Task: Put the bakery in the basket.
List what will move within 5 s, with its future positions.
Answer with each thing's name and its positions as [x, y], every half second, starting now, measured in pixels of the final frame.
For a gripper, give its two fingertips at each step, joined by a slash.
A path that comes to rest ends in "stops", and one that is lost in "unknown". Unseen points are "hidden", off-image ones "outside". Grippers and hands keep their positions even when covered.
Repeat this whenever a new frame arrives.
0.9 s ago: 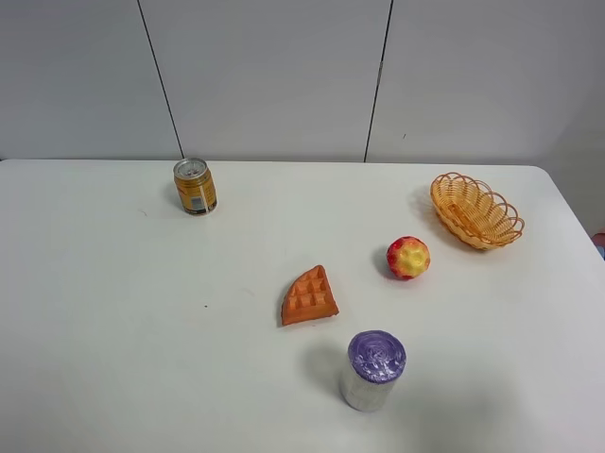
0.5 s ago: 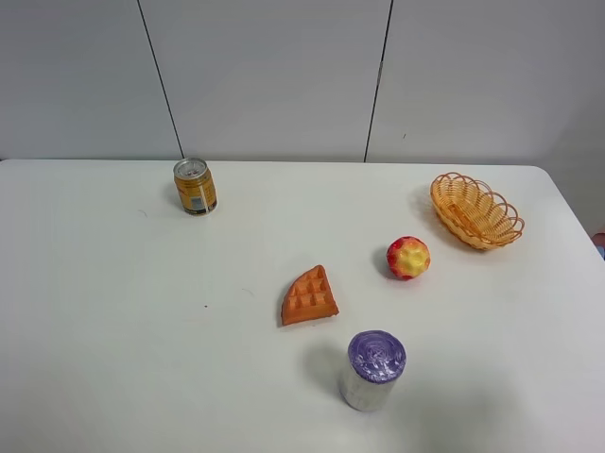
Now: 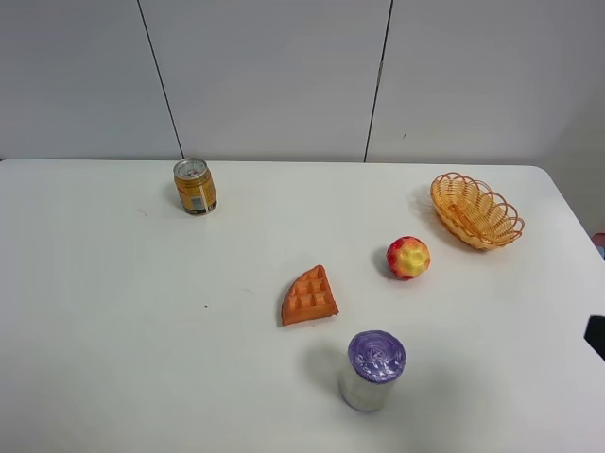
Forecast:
brown waffle wedge: [309, 298] [309, 298] [309, 298] [309, 298] [309, 298] [309, 298] [311, 298] [312, 298] [309, 267] [394, 208] [495, 188]
black robot gripper: outside outside outside [260, 251]/[335, 243] [263, 267]/[336, 268] [277, 281]/[348, 281] [285, 291]/[340, 291] [290, 299]/[334, 298] [288, 266]/[332, 264] [372, 206]/[418, 202] [469, 187]/[517, 178]

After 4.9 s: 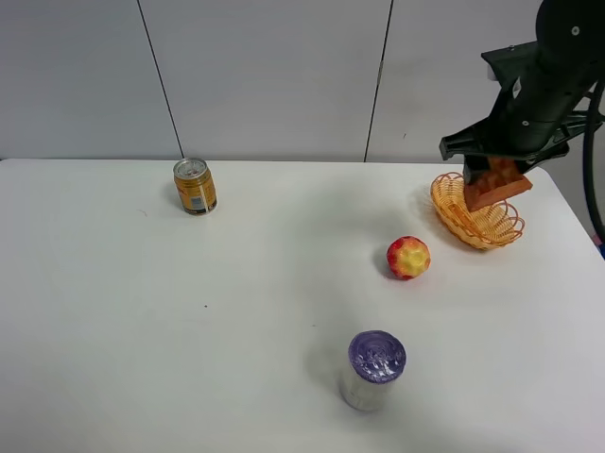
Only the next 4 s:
brown waffle wedge: [495, 184] [491, 207] stops
black robot gripper: [469, 183]/[518, 175] [470, 208]/[509, 197] [468, 206]/[511, 195] [466, 202]/[515, 189] [463, 192]/[517, 176] [462, 129]/[526, 126] outside outside outside

